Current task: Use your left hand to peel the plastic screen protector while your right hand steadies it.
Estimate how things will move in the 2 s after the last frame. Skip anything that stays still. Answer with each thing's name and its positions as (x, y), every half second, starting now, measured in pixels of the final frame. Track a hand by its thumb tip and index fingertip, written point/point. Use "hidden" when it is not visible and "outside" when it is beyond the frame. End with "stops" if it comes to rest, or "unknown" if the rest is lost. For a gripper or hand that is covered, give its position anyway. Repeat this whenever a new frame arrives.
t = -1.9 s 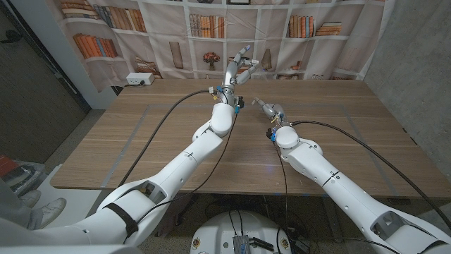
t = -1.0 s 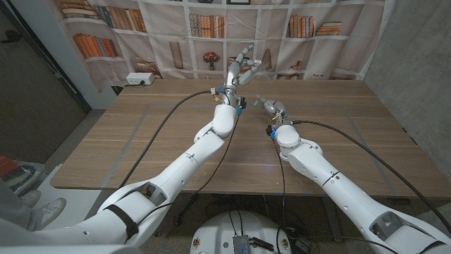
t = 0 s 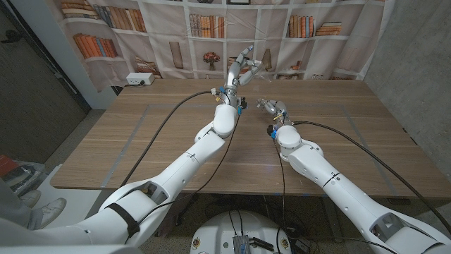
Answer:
clear plastic film with white tab: (264, 78) (260, 81) (254, 75) (248, 70) (242, 64)
left robot hand: (261, 66)/(256, 63) (259, 63)/(255, 61) (253, 59)/(249, 57) (247, 54)/(243, 53) (241, 50)/(237, 49)

